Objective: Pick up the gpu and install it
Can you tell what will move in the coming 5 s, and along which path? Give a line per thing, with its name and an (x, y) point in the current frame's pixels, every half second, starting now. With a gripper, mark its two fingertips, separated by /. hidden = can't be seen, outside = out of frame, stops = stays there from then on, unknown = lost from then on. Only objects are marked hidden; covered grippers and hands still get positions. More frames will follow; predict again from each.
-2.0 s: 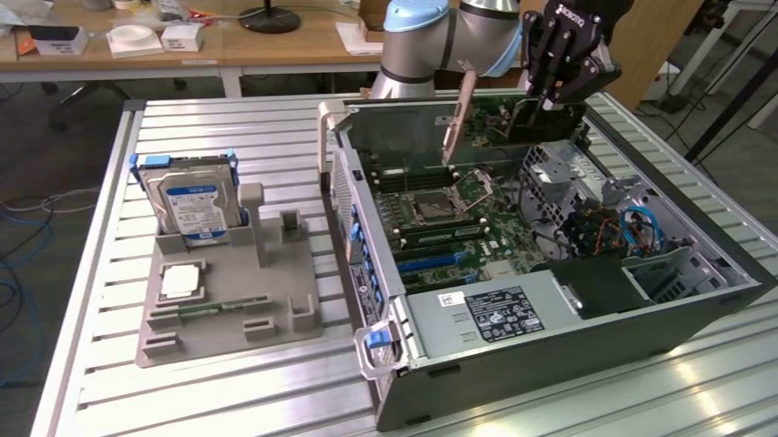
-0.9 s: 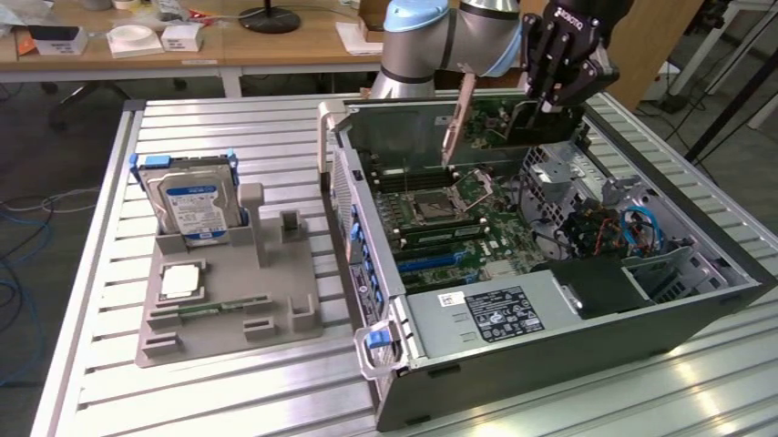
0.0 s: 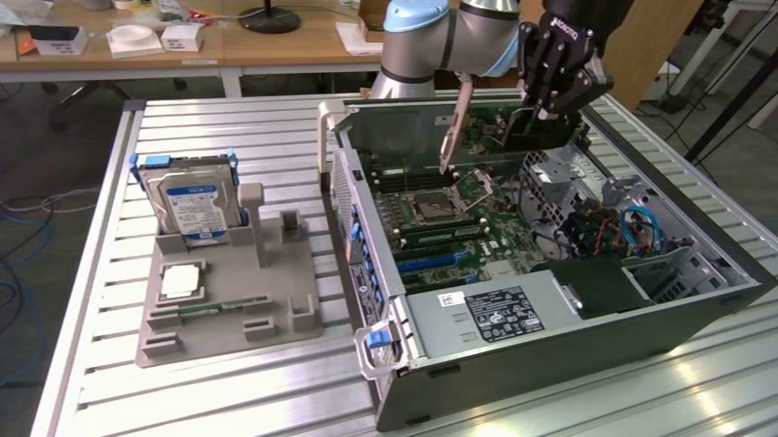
green graphics card with black cooler: (508, 130) (505, 135) (499, 143) (494, 149) (488, 155) (483, 162) (477, 169) (475, 175) (472, 181) (468, 189) (463, 197)
gripper: (524, 123)/(531, 132) (520, 129)/(527, 137) (514, 135)/(521, 144) (509, 141)/(516, 150) (504, 147)/(510, 156) (497, 154)/(504, 162) (494, 160)/(500, 168) (492, 166)/(498, 175) (490, 174)/(496, 183) (486, 182)/(492, 192) (482, 190)/(487, 200)

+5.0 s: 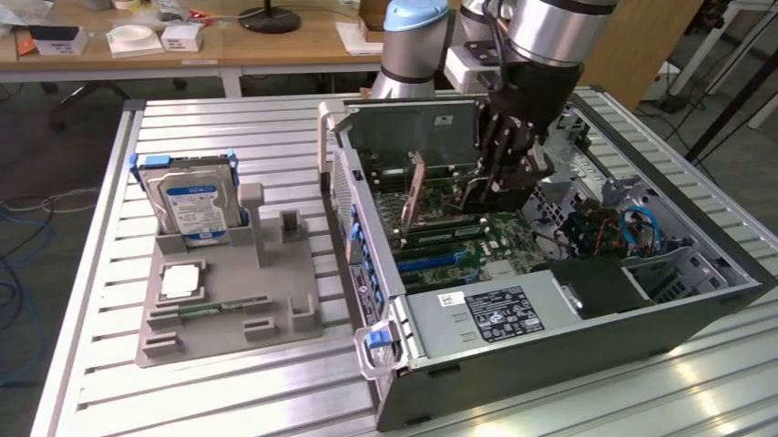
green graphics card with black cooler: (463, 197) (460, 202) (457, 207) (454, 212) (452, 215) (451, 216) (451, 217) (448, 220) (446, 224) (443, 228) (441, 231)
gripper: (482, 190)/(487, 200) (476, 196)/(482, 206) (471, 202)/(477, 212) (468, 207)/(473, 217) (466, 211)/(471, 220) (466, 211)/(471, 220) (465, 212)/(470, 222) (463, 216)/(468, 226) (460, 221)/(465, 231) (459, 225)/(463, 235) (456, 227)/(460, 237)

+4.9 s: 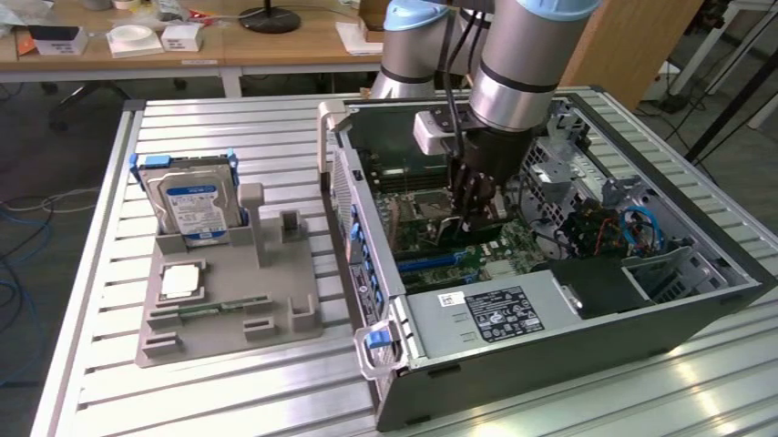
green graphics card with black cooler: (441, 231) (440, 233) (436, 237) (434, 239) (432, 241) stops
gripper: (456, 227)/(461, 236) (454, 230)/(458, 239) (445, 233)/(450, 242) (444, 234)/(448, 243) (442, 236)/(446, 246) stops

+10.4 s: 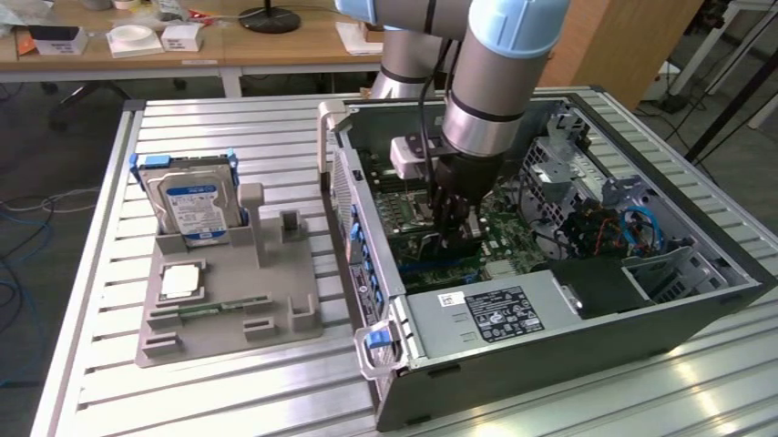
gripper: (437, 243)/(441, 253) (437, 243)/(441, 253) (437, 243)/(441, 253) (436, 245)/(441, 254) (436, 246)/(440, 255) (436, 246)/(440, 255) (435, 243)/(441, 258) (435, 240)/(442, 257) (437, 232)/(445, 249) (440, 222)/(448, 239) (440, 220)/(448, 237)

